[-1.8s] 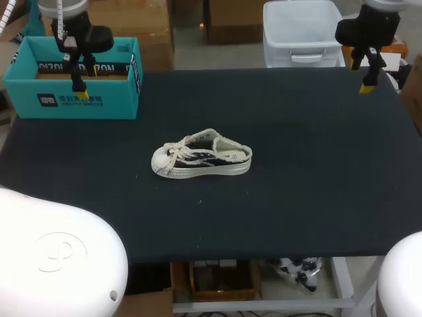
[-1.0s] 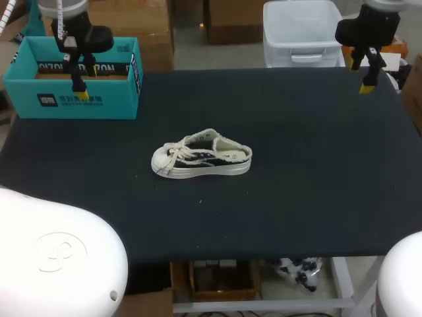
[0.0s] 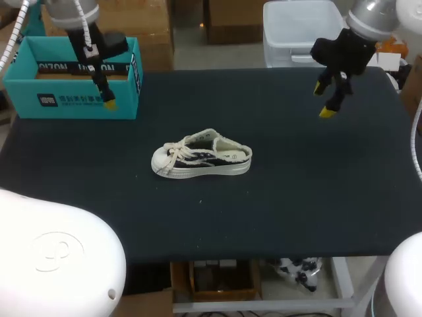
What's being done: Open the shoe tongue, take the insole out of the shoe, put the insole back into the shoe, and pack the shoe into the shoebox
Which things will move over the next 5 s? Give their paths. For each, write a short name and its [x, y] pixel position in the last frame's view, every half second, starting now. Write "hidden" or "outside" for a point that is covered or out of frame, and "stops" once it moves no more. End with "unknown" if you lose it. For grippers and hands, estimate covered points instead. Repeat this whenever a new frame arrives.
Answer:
robot's left gripper: [107, 94] [112, 98] [121, 105] [132, 112] [139, 111] [155, 122] [160, 126] [160, 127] [158, 126] [159, 126] [164, 127]
robot's right gripper: [322, 101] [317, 107] [298, 113] [273, 136] [272, 142] [263, 155] [253, 160] [250, 156] [246, 156] [241, 157] [239, 158]

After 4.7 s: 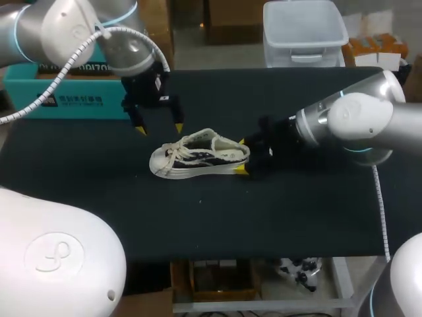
robot's left gripper: [161, 126] [165, 127] [168, 127] [192, 129] [209, 138] [206, 141] [204, 138] [185, 133] [170, 133] [165, 135] [171, 129]

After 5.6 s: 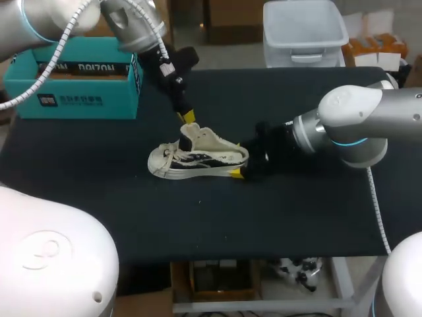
robot's left gripper: [189, 116] [195, 115] [201, 129] [203, 144] [205, 152] [202, 164] [202, 166] [202, 166] [203, 165] [205, 164] [209, 158]

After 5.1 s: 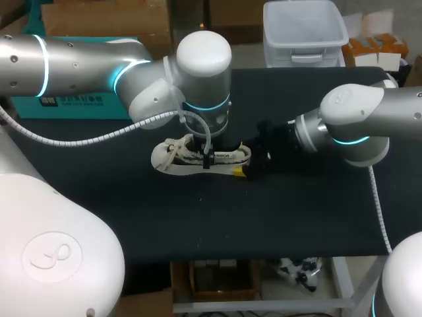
blue and white insole: [203, 157] [203, 156] [203, 155] [204, 153] [210, 148] [216, 139] [220, 129] [216, 115] [199, 108] [177, 112] [149, 118]
robot's left gripper: [209, 157] [210, 156] [213, 152] [217, 142] [214, 137] [214, 125] [218, 114] [209, 100] [189, 93] [170, 99] [142, 104]
robot's right gripper: [237, 160] [237, 160] [238, 160] [237, 161] [236, 162] [236, 162] [237, 162] [256, 156] [262, 133] [248, 127] [226, 126]

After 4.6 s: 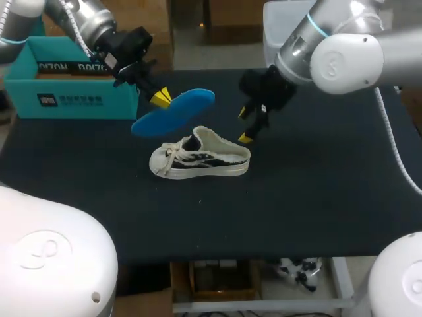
black and white canvas shoe: [199, 155] [199, 155] [199, 155] [199, 155] [199, 154] [204, 155] [214, 158] [225, 161] [229, 164] [230, 166] [231, 168]
blue and white insole: [173, 114] [143, 120] [125, 125] [114, 131] [113, 133] [125, 129] [147, 119] [169, 110] [177, 106] stops
robot's left gripper: [165, 99] [136, 106] [115, 114] [108, 118] [109, 121] [122, 114] [153, 98] [168, 93] stops
robot's right gripper: [243, 126] [221, 126] [207, 133] [203, 136] [204, 139] [214, 132] [232, 143] [242, 151] [248, 150] [246, 152] [252, 147]

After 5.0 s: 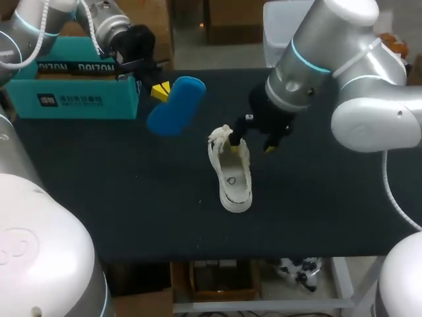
blue and white insole: [177, 107] [185, 108] [191, 106] [184, 111] [194, 115] [202, 111] [204, 108] [209, 115] [215, 124] [224, 134] [236, 144]
robot's left gripper: [166, 92] [174, 95] [179, 92] [171, 97] [179, 102] [188, 98] [188, 101] [186, 105] [193, 116] [208, 132] [224, 147]
robot's right gripper: [252, 147] [270, 149] [271, 150] [271, 149] [273, 149] [268, 146] [266, 156] [267, 152] [267, 149] [261, 151] [257, 156]

